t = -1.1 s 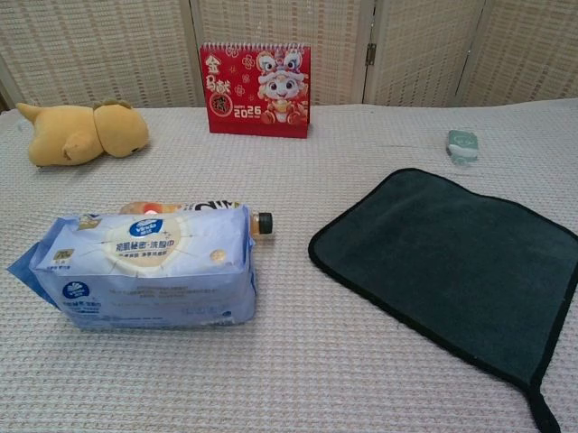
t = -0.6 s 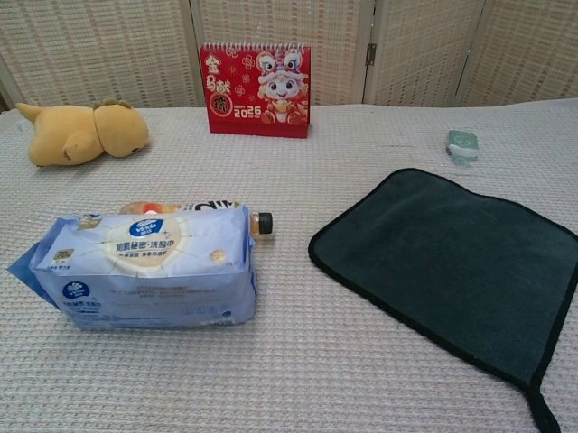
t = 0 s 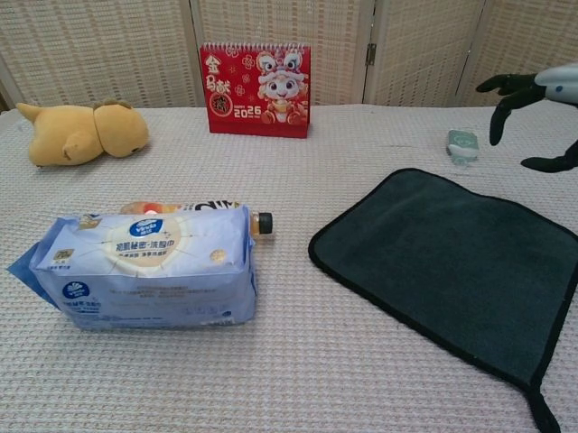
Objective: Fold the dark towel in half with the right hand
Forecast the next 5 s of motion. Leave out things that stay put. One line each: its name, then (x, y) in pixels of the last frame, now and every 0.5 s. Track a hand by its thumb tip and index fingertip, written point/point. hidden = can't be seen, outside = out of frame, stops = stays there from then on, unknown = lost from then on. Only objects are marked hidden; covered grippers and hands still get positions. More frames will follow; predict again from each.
dark towel with yellow underside: (462, 265) (462, 265) (462, 265) (462, 265) (463, 265) (465, 267) (475, 271) (496, 283) (505, 287) stops
five-fingered robot hand: (523, 163)/(494, 143) (426, 170)/(405, 157) (383, 200)/(365, 189) (371, 206)/(353, 193) (375, 209)/(359, 196) (396, 206)/(388, 197) (443, 209)/(439, 201) (542, 271)/(531, 262) (574, 289)/(564, 282) (576, 269)/(512, 230) outside

